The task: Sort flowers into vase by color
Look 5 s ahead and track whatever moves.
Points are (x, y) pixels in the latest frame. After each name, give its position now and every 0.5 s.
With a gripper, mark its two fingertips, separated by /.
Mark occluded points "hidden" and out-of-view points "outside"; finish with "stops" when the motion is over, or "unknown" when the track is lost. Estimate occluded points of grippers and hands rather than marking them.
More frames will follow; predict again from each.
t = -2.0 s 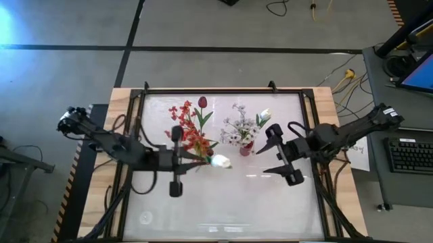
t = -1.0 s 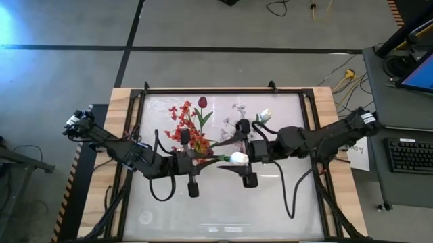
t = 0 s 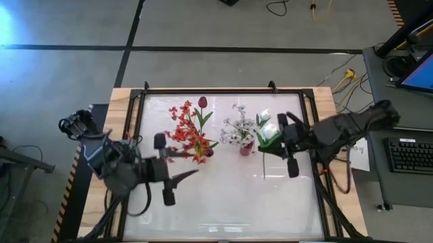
white tulip with green stem: (267, 138) (274, 132) (277, 129) (279, 129) (275, 133) (273, 136) stops
robot's left gripper: (196, 156)/(198, 169) (186, 191)/(185, 198) (183, 179)/(184, 184) (182, 176)/(182, 181) (183, 173)/(183, 177) (184, 171)/(185, 176) (191, 171)/(196, 187) (196, 187)/(204, 201) (208, 187)/(217, 200) (223, 181)/(233, 191) (237, 176)/(248, 185)
robot's right gripper: (259, 148)/(259, 148) (263, 134)/(263, 133) (265, 127)/(266, 127) (267, 126)/(267, 126) (262, 130)/(263, 130) (260, 134)/(260, 133) stops

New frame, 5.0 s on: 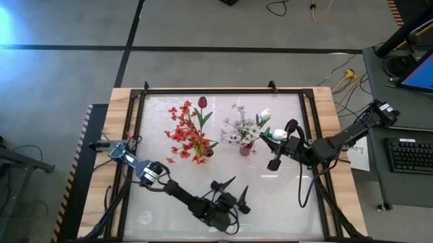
robot's left gripper: (237, 176)/(248, 185) (234, 169)/(246, 176) (234, 160)/(246, 166) (241, 161)/(252, 170) (240, 153)/(255, 164) (237, 144)/(253, 152) (237, 138)/(252, 144) stops

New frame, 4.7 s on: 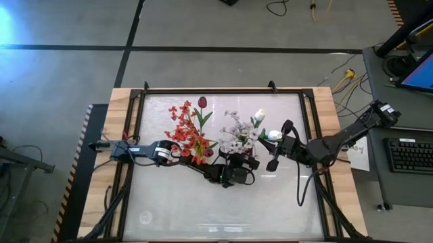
white tulip with green stem: (268, 136) (266, 135) (261, 137) (255, 140) (250, 142) (250, 143) (251, 147) (256, 149) stops
robot's left gripper: (239, 139)/(252, 144) (239, 139)/(252, 144) (240, 139)/(252, 144) (240, 139)/(252, 144) (239, 139)/(252, 144) (239, 139)/(252, 145) (243, 139)/(255, 145) (240, 143)/(253, 148) (240, 147)/(254, 154) (239, 173)/(252, 184) (222, 218)/(239, 233)
robot's right gripper: (257, 137)/(257, 136) (254, 136)/(254, 136) (250, 137)/(250, 136) (245, 140)/(245, 140) (243, 143)/(243, 143) (243, 143)/(243, 143) (243, 145)/(245, 140) (249, 147)/(253, 137) (254, 151)/(257, 138) (267, 155)/(267, 141) (273, 154)/(273, 140)

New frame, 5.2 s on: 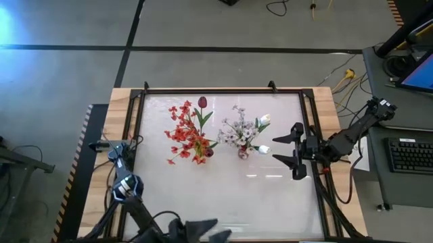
robot's left gripper: (218, 222)/(231, 231) (200, 217)/(210, 222) (184, 214)/(179, 228) (176, 193)/(170, 205) (152, 177)/(149, 181) (153, 157)/(153, 157) (162, 143)/(162, 143) (164, 135)/(164, 135) stops
robot's right gripper: (273, 154)/(273, 140) (273, 154)/(273, 140) (271, 150)/(272, 137) (271, 150)/(273, 137) (283, 148)/(282, 135) (288, 141)/(287, 130) (286, 140)/(286, 131) (281, 140)/(283, 133) stops

